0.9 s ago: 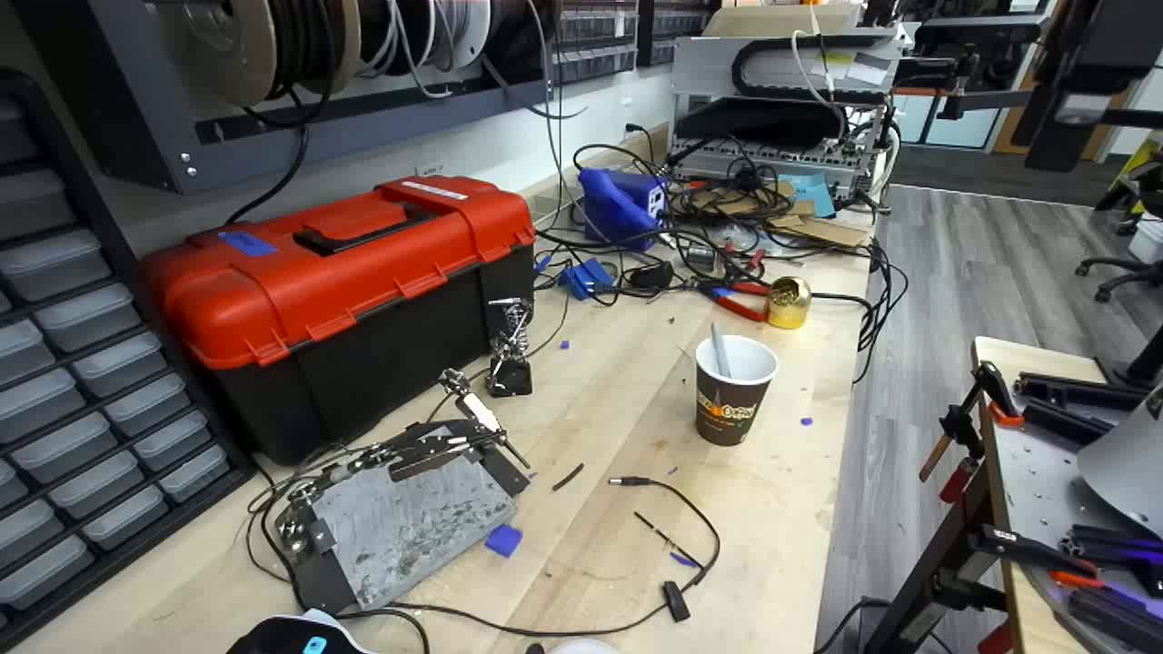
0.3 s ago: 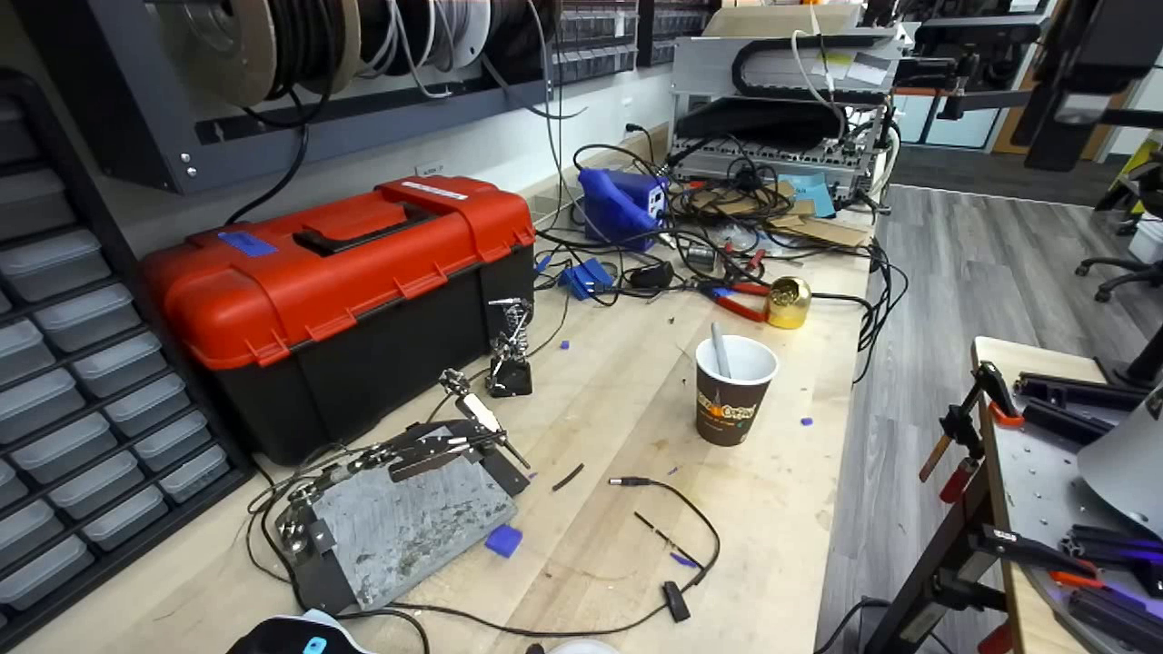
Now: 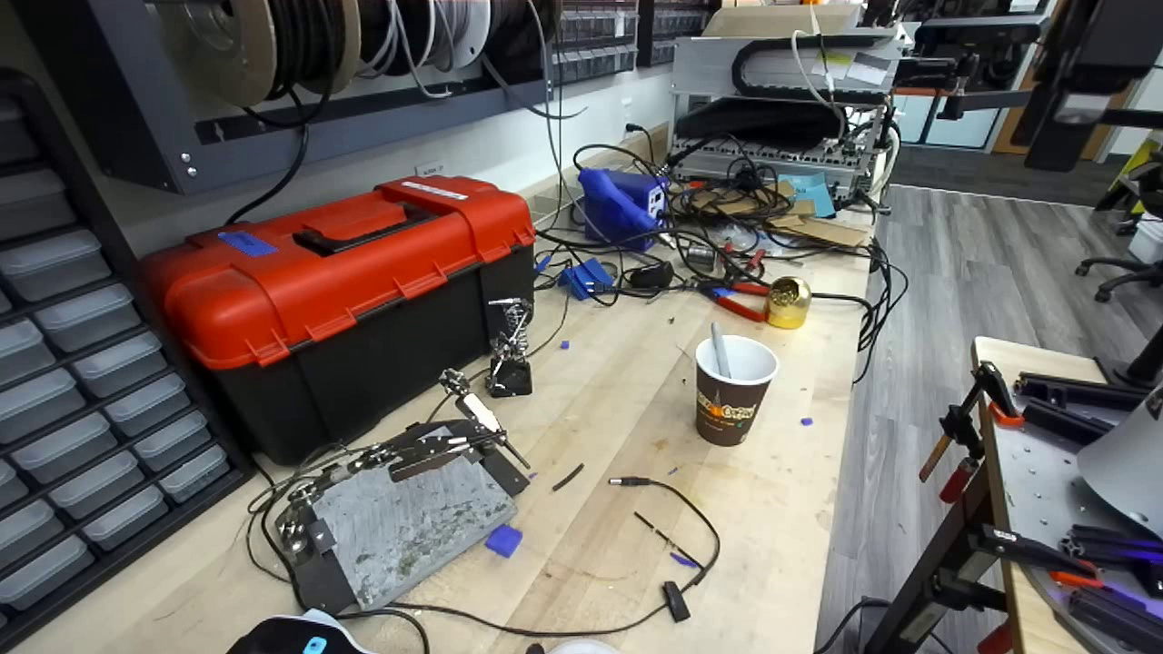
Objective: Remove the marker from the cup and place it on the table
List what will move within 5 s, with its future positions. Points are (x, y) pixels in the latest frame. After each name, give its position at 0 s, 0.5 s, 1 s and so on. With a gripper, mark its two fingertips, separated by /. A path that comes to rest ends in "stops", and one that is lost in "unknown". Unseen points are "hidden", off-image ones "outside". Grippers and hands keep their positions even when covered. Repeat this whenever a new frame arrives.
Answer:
gripper: (1023, 143)/(1040, 164) (1004, 147)/(1013, 168) (932, 160)/(919, 180) (861, 190)/(838, 211) (848, 204)/(824, 229) (842, 215)/(817, 241) (796, 249)/(768, 275) (765, 279)/(742, 307) (736, 297)/(718, 326) (721, 311)/(705, 341) (717, 325)/(706, 346)

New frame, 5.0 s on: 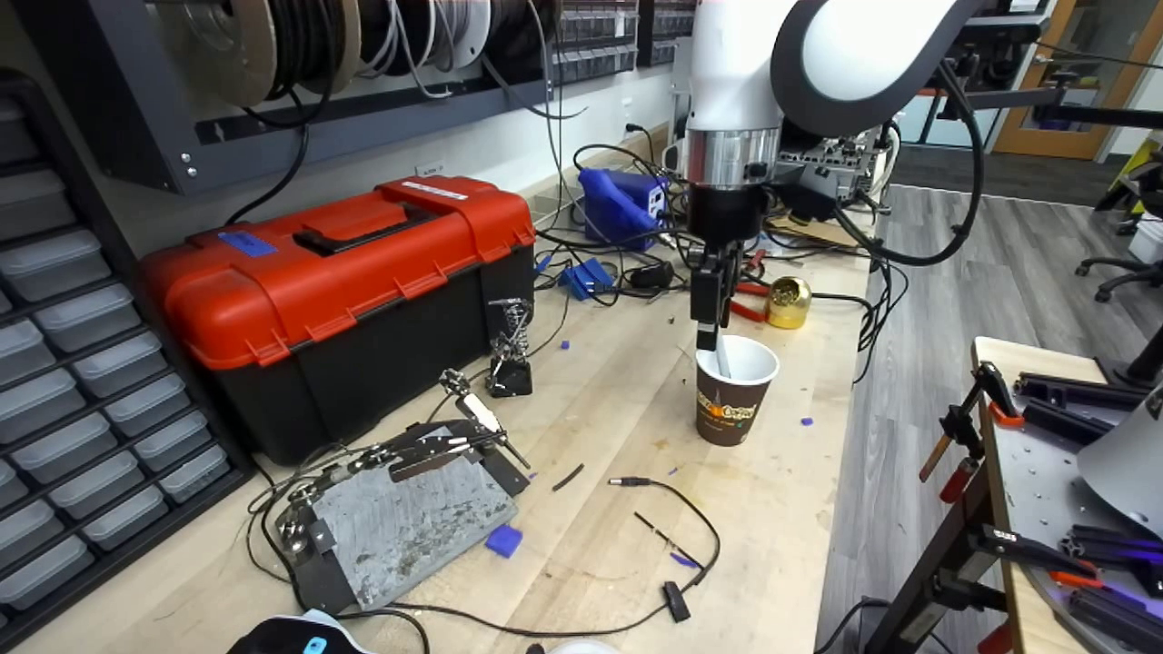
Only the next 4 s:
grey marker with black cap: (725, 374) (726, 372) (722, 350) (729, 307) (762, 248) (789, 246) (796, 300) (783, 338) (770, 376)
gripper: (717, 325)/(706, 346) (711, 335)/(708, 341) (701, 315)/(699, 319) (706, 261)/(704, 265) (736, 183)/(734, 185) (771, 193)/(769, 196) (778, 283)/(775, 287) (765, 304)/(756, 317) (742, 294)/(722, 318)

